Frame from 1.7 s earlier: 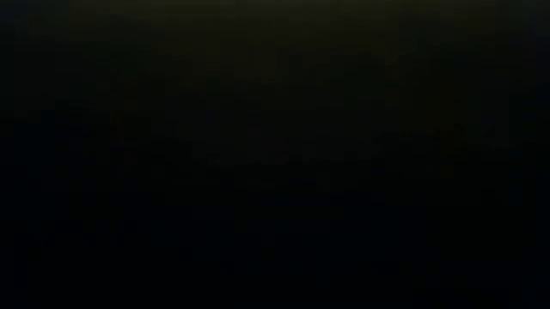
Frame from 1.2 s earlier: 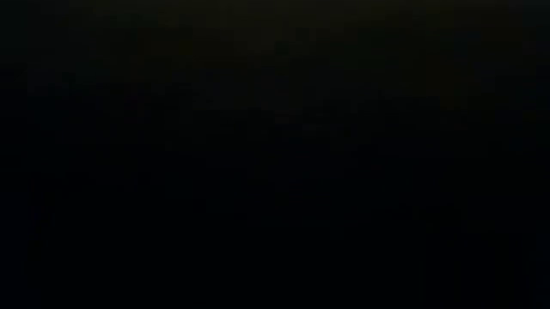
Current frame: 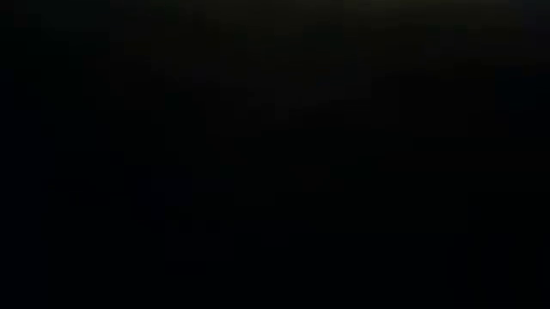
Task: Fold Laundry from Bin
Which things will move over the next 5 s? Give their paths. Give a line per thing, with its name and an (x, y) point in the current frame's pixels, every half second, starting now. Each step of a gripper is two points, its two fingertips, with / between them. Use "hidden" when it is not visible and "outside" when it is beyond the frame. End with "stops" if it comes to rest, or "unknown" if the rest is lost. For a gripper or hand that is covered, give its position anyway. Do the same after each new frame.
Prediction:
khaki shorts: (275, 154) (275, 154) (278, 145) (282, 135) (288, 121) (319, 115) (357, 123) (379, 132) (390, 138) (391, 144) (391, 154)
left gripper: outside outside outside outside outside (210, 18)/(215, 17) (234, 38)/(240, 36) (260, 65)/(265, 63) (275, 84)/(280, 82) (282, 90)/(287, 88) (286, 100)/(290, 98)

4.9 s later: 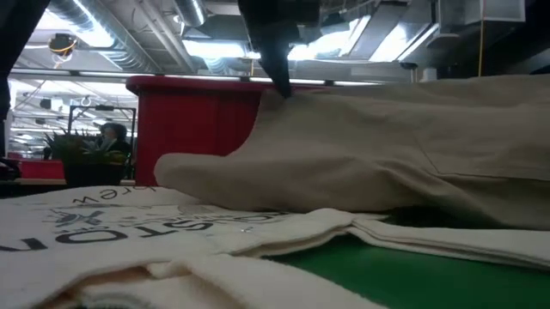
khaki shorts: (390, 153) (392, 158) (395, 164) (397, 170) (399, 175) (399, 179) (400, 179) (401, 179) (396, 183) (386, 189) (380, 190)
left gripper: (285, 98)/(290, 96) (286, 107)/(290, 106) (287, 106)/(288, 103) (288, 105)/(285, 101) (296, 102)/(291, 98) (309, 93)/(304, 91) (282, 125)/(277, 123) (232, 192)/(226, 189) (223, 203)/(217, 200) (237, 189)/(231, 186) (272, 153)/(266, 150)

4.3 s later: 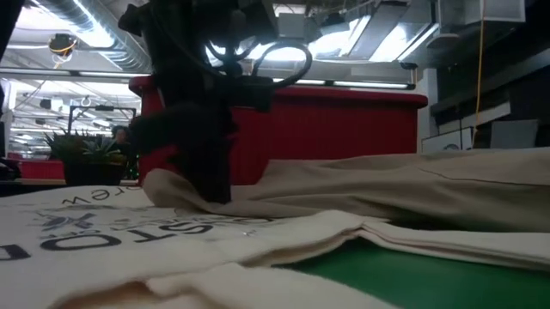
khaki shorts: (388, 189) (382, 189) (376, 190) (370, 191) (370, 191) (367, 192) stops
cream printed tote bag: (163, 248) (160, 251) stops
left gripper: (223, 203)/(217, 201) (258, 167)/(252, 165) (293, 131)/(287, 128) (327, 94)/(321, 92) (335, 125)/(327, 122) (298, 179)/(290, 176) (290, 200)/(283, 198) (322, 190)/(315, 187) (349, 179)/(340, 176) (353, 167)/(344, 165) (357, 156)/(348, 155)

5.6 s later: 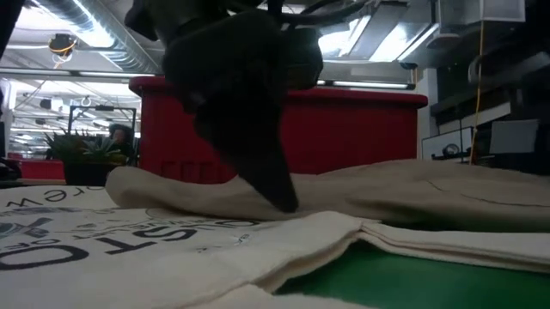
khaki shorts: (366, 196) (347, 192) stops
cream printed tote bag: (158, 252) (155, 244) stops
left gripper: (293, 211)/(286, 209) (260, 216)/(253, 215) (308, 116)/(302, 115) (311, 111)/(304, 110) (303, 113)/(295, 111) (236, 138)/(231, 134) (137, 153)/(132, 148) (137, 181)/(132, 179) (136, 192)/(130, 190) (118, 198)/(113, 195) (121, 207)/(117, 201)

